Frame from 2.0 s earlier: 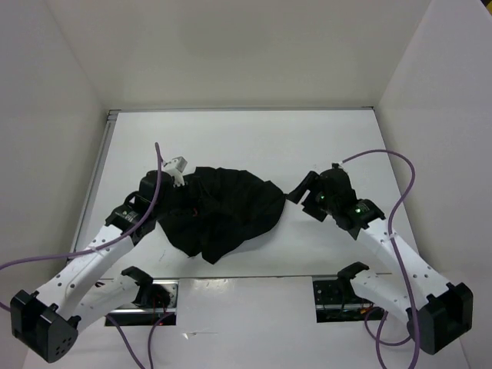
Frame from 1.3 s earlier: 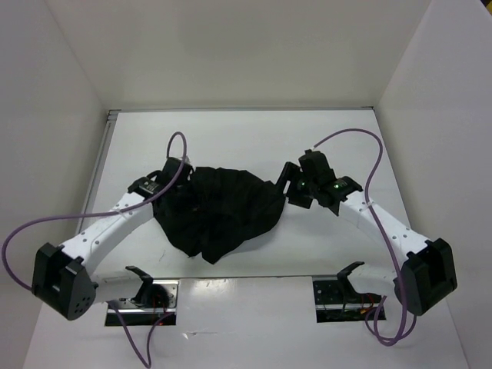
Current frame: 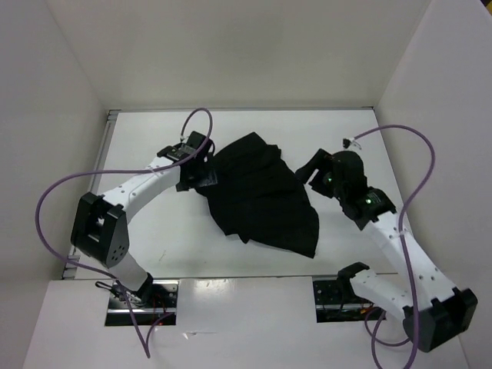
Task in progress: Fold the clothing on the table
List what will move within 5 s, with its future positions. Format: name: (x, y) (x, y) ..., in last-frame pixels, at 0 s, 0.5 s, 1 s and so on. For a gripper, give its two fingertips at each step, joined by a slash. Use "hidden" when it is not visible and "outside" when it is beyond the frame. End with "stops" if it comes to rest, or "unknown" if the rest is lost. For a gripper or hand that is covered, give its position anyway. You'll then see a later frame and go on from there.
black pleated skirt: (260, 196) (260, 196) (260, 183) (257, 166) (254, 158) (251, 157) (252, 157) (277, 194) (280, 194) (280, 194) (276, 190)
robot's left gripper: (189, 187)/(212, 183) (178, 179)/(203, 172) (178, 184)/(202, 177) (180, 183)/(205, 176) (183, 185)/(208, 179) (182, 185)/(206, 179) (182, 183)/(207, 177) (198, 192)/(214, 188) (232, 216)/(238, 215) (239, 220)/(247, 219) (251, 217)/(251, 217)
robot's right gripper: (297, 172)/(313, 181) (247, 209)/(259, 212) (269, 212)/(280, 215) (261, 169)/(276, 171) (265, 198)/(280, 200) (269, 193)/(271, 193) (262, 128)/(262, 128) (321, 192)/(321, 192) (330, 189)/(330, 189) stops

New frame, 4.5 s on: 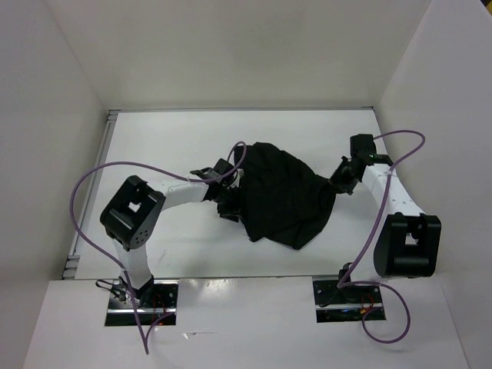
black pleated skirt: (281, 194) (276, 190) (271, 187) (266, 184) (265, 183) (264, 182) (261, 180) (259, 178) (265, 150) (270, 124) (257, 175)
robot's left gripper: (238, 220)/(246, 220) (251, 218)/(251, 218) (226, 136)/(226, 136) (205, 207)/(224, 205) (219, 207)/(229, 205) (234, 218)/(237, 218) (224, 206)/(224, 206) (221, 205)/(221, 205) (224, 187)/(224, 187) (204, 73)/(204, 73) (200, 207)/(200, 207)
robot's right gripper: (328, 190)/(328, 190) (328, 188)/(328, 188) (318, 161)/(318, 161) (320, 199)/(320, 199) (321, 200)/(321, 200) (320, 200)/(320, 200) (314, 197)/(321, 202) (301, 207)/(309, 211) (308, 175)/(308, 175) (316, 72)/(316, 72) (291, 234)/(291, 234)

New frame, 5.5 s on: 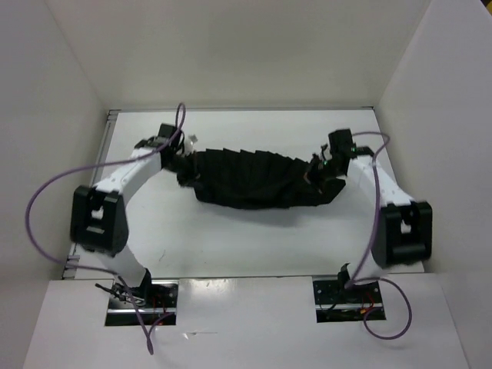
black pleated skirt: (260, 181) (267, 77) (256, 185) (258, 227) (258, 227) (257, 218) (241, 178) stops
robot's left gripper: (208, 188)/(208, 188) (203, 80)/(203, 80) (199, 199)/(200, 198) (186, 230)/(201, 222) (210, 202)/(210, 202) (216, 210)/(216, 210) (190, 167)/(199, 161) (180, 198)/(186, 195) (177, 216)/(188, 211) (186, 213)/(186, 213) (187, 213)/(187, 213)
robot's right gripper: (291, 189)/(291, 189) (315, 66)/(315, 66) (292, 218)/(292, 218) (289, 214)/(301, 222) (302, 220)/(303, 220) (296, 207)/(297, 207) (286, 163)/(294, 167) (289, 193)/(300, 199) (290, 208)/(302, 214) (281, 214)/(293, 220) (278, 223)/(281, 224)

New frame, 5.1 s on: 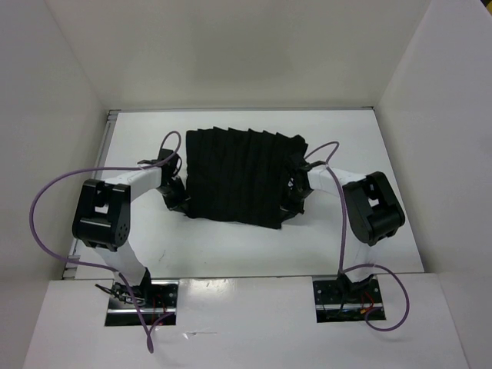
black pleated skirt: (241, 176) (250, 150) (250, 193) (254, 175) (253, 158) (253, 148) (252, 148) (252, 148) (252, 171) (250, 185) (250, 187)
robot's left gripper: (188, 212)/(188, 212) (197, 161)/(197, 161) (196, 229)/(196, 229) (201, 189)/(201, 189) (204, 162)/(204, 162) (193, 138)/(208, 124) (206, 134)/(209, 132) (216, 152)/(216, 152) (208, 190)/(208, 190) (212, 164)/(213, 164) (197, 164)/(201, 162)
robot's right gripper: (280, 220)/(280, 220) (294, 164)/(294, 164) (293, 235)/(293, 235) (305, 197)/(305, 197) (301, 166)/(301, 166) (307, 125)/(315, 132) (294, 126)/(300, 130) (289, 156)/(289, 156) (289, 189)/(299, 194) (302, 180)/(318, 189) (271, 165)/(285, 167)

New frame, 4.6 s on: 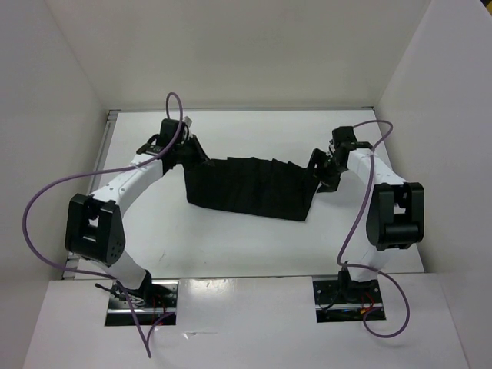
black pleated skirt: (250, 187) (250, 187) (250, 187) (251, 186) (256, 181) (254, 170) (247, 176) (237, 197) (235, 201) (237, 201) (237, 191)
robot's left gripper: (212, 165)/(214, 164) (195, 163)/(198, 160) (191, 166)/(194, 164) (191, 170)/(194, 168) (191, 171)/(194, 169) (191, 176)/(194, 174) (193, 151)/(195, 150) (189, 156)/(190, 155) (187, 174)/(187, 174) (187, 186)/(187, 186) (188, 186)/(188, 186)
robot's right gripper: (301, 181)/(316, 191) (266, 167)/(279, 168) (246, 174)/(255, 173) (247, 182)/(247, 182) (248, 162)/(248, 162) (253, 163)/(253, 163) (252, 167)/(252, 167) (235, 198)/(235, 198) (235, 201)/(235, 201) (237, 199)/(237, 199) (238, 168)/(238, 168)

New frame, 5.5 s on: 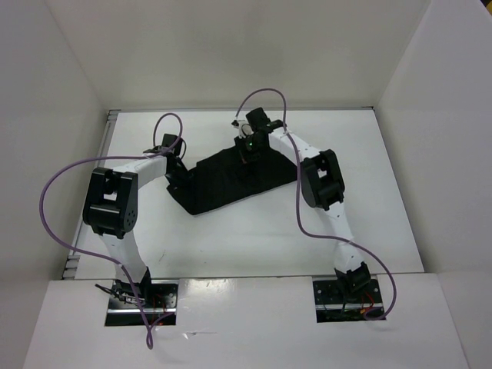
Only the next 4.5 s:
robot's left gripper: (188, 186)/(188, 186) (171, 177)/(189, 166) (184, 170)/(201, 163) (184, 174)/(205, 166) (174, 169)/(195, 160) (166, 169)/(185, 155) (165, 171)/(183, 155) (162, 178)/(180, 162) (166, 163)/(188, 154) (208, 174)/(210, 173)
robot's right gripper: (237, 168)/(237, 168) (233, 154)/(246, 152) (255, 165)/(271, 165) (268, 166)/(284, 169) (276, 164)/(293, 167) (273, 171)/(290, 174) (277, 170)/(295, 172) (278, 171)/(295, 173) (287, 166)/(303, 175) (301, 152)/(316, 164)

